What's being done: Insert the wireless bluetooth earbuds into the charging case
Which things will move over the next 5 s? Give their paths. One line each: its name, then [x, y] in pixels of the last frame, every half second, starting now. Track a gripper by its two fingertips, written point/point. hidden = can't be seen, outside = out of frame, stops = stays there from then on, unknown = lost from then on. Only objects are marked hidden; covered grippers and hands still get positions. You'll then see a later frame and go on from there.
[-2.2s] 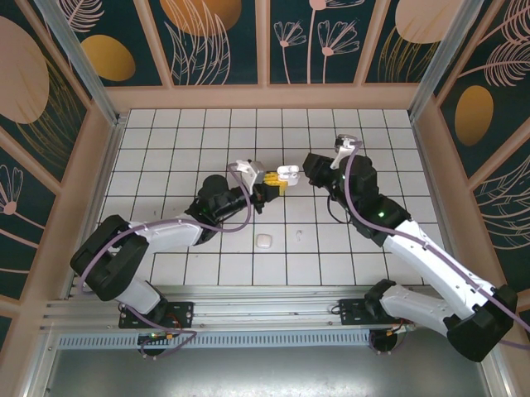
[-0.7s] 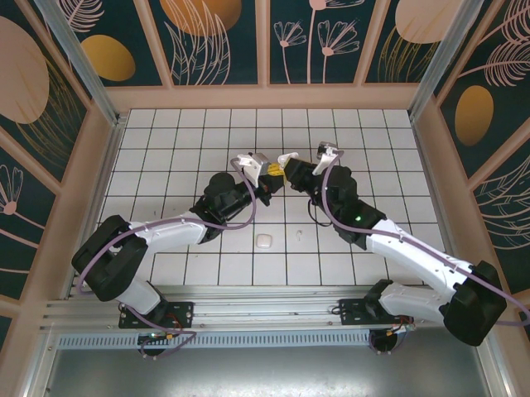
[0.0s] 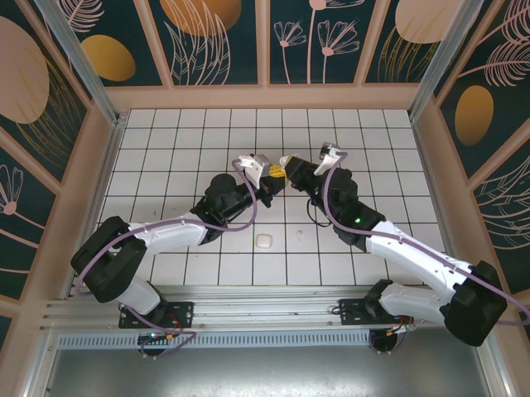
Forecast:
white charging case: [289, 166] [288, 166] [287, 165] [287, 168] [287, 170] [289, 171] [290, 172] [289, 169] [287, 166] [283, 165] [282, 175]
robot's left gripper: [286, 170]/[287, 172] [285, 171]/[286, 172] [284, 170]/[286, 171] [282, 173]/[284, 174] [282, 173]/[284, 175] [284, 175]/[285, 176] [286, 176]/[287, 177] [286, 172]/[287, 174] [286, 170]/[288, 172] [275, 164]/[276, 166] [275, 180]/[276, 182]
robot's right gripper: [290, 158]/[296, 160] [289, 159]/[294, 160] [284, 159]/[291, 160] [283, 161]/[290, 162] [282, 164]/[289, 164] [282, 166]/[291, 167] [283, 166]/[295, 167] [283, 161]/[296, 163] [282, 158]/[294, 160] [293, 147]/[306, 149] [298, 144]/[308, 146]

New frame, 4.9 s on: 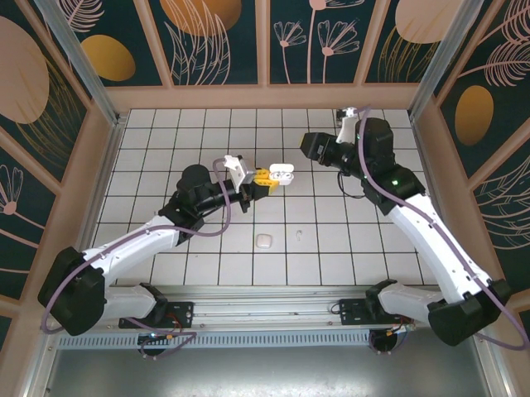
white charging case: [282, 175] [284, 178] [287, 181] [288, 183] [284, 179] [280, 171] [281, 167] [280, 163] [292, 149] [287, 139] [239, 145]
white earbud: [287, 176] [289, 180] [292, 184] [293, 186] hidden hidden hidden hidden hidden hidden hidden
robot's left gripper: [274, 177]/[275, 179] [277, 186]/[278, 188] [280, 185]/[281, 188] [281, 184]/[281, 186] [280, 182]/[281, 184] [272, 171]/[273, 172] [276, 169]/[276, 170] [270, 164]/[273, 173] [240, 159]/[256, 167] [231, 171]/[249, 178] [226, 174]/[244, 180]
robot's right gripper: [302, 139]/[314, 141] [286, 160]/[293, 161] [284, 168]/[288, 168] [285, 167]/[289, 167] [285, 170]/[288, 170] [296, 164]/[303, 161] [279, 174]/[284, 170] [279, 170]/[281, 168] [293, 151]/[296, 153] [292, 141]/[294, 145] [239, 140]/[242, 143]

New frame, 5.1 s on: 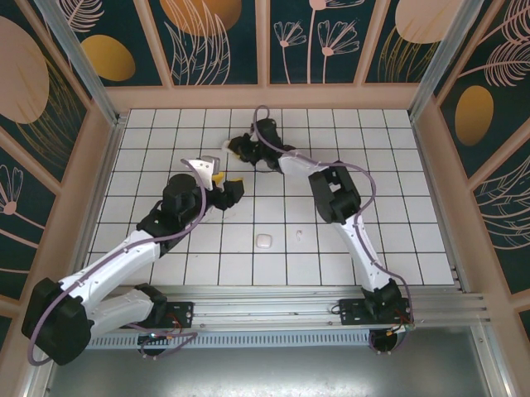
white charging case: [229, 146] [217, 158] stops
robot's left gripper: [224, 174]/[242, 179] [218, 172]/[236, 177] [210, 173]/[230, 178] [205, 182]/[225, 186] [213, 203]/[230, 203] [213, 225]/[228, 220] [210, 222]/[223, 216] [208, 222]/[221, 217] [211, 212]/[224, 211] [240, 175]/[252, 185] [268, 177]/[276, 186]
robot's right gripper: [229, 146]/[232, 149] [214, 158]/[220, 163] [223, 158]/[232, 164] [248, 177]/[259, 179] [260, 228]/[273, 216] [260, 247]/[269, 229] [259, 246]/[267, 230] [260, 241]/[267, 233] [261, 205]/[272, 203] [272, 164]/[282, 167] [280, 163]/[289, 167]

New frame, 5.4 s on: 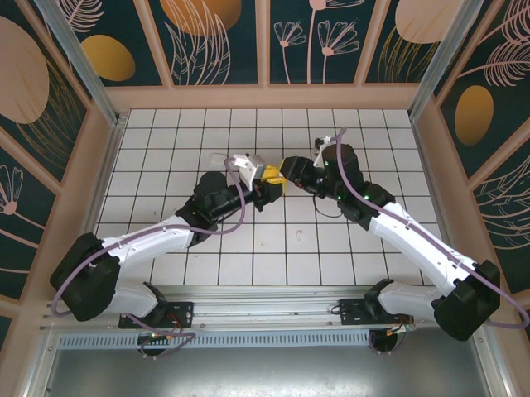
white charging case: [284, 172] [286, 170] [288, 166] [273, 157] [271, 162] [270, 163] [270, 163] [269, 169] [269, 174] [267, 178] [265, 179]
robot's left gripper: [280, 172]/[287, 179] [284, 170]/[287, 173] [285, 168]/[288, 171] [268, 157]/[270, 159] [268, 166]/[268, 167] [267, 165]/[267, 167] [266, 165]/[266, 166] [265, 167]/[268, 175] [261, 176]/[267, 189] [266, 181]/[269, 192] [266, 181]/[268, 189]
robot's right gripper: [282, 166]/[290, 171] [283, 163]/[291, 168] [287, 159]/[299, 167] [300, 155]/[310, 158] [283, 159]/[288, 159] [279, 163]/[283, 163] [278, 162]/[279, 161] [279, 169]/[280, 168] [278, 175]/[279, 174] [275, 177]/[276, 176] [272, 178]/[272, 177]

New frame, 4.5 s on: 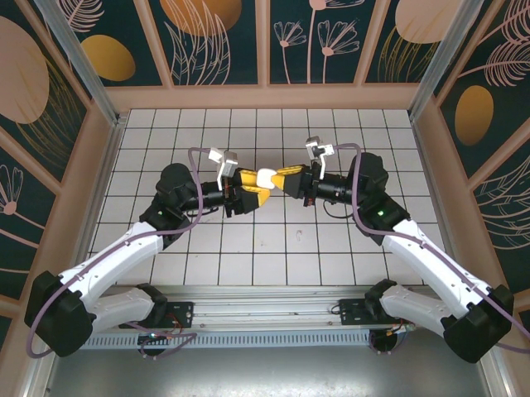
white charging case: [267, 179] [264, 179] [265, 179] [255, 183] [244, 188] [224, 194] [211, 198] [207, 201] [207, 202] [214, 200] [232, 198]
robot's left gripper: [266, 181]/[269, 192] [266, 181]/[268, 189] [267, 183]/[268, 186] [263, 192]/[264, 196] [249, 193]/[251, 197] [222, 196]/[225, 200] [209, 202]/[213, 205] [208, 205]/[212, 209] [209, 206]/[212, 210] [213, 204]/[216, 208] [234, 202]/[237, 205]
robot's right gripper: [275, 177]/[275, 176] [272, 178]/[272, 177] [271, 179]/[274, 173] [270, 177]/[276, 171] [271, 174]/[278, 170] [248, 175]/[256, 178] [209, 192]/[220, 194] [209, 206]/[220, 206] [216, 206]/[219, 206] [258, 208]/[260, 208] [289, 208]/[292, 208]

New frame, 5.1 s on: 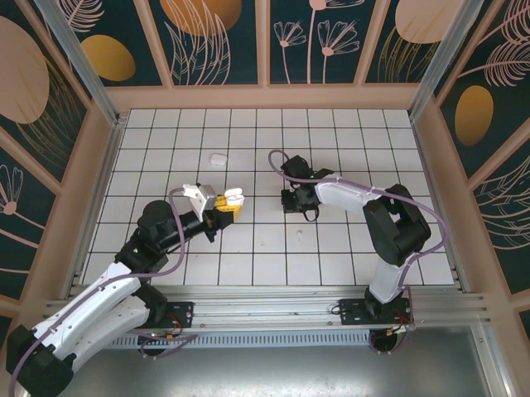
white charging case: [234, 198] [237, 196] [238, 197] [240, 199] [238, 201] [239, 201] [245, 199] [251, 198] [256, 197] stops
robot's left gripper: [235, 202]/[238, 205] [239, 200]/[241, 204] [240, 200]/[242, 204] [241, 203]/[243, 206] [239, 205]/[241, 208] [239, 205]/[242, 209] [247, 212]/[249, 215] [250, 207]/[252, 210] [257, 200]/[259, 204] stops
robot's right gripper: [289, 207]/[292, 207] [289, 210]/[297, 210] [288, 199]/[298, 199] [286, 206]/[296, 206] [287, 210]/[295, 209] [290, 209]/[295, 209] [288, 190]/[292, 190] [283, 179]/[288, 179] [274, 170]/[279, 168] [271, 172]/[275, 170] [260, 182]/[263, 180]

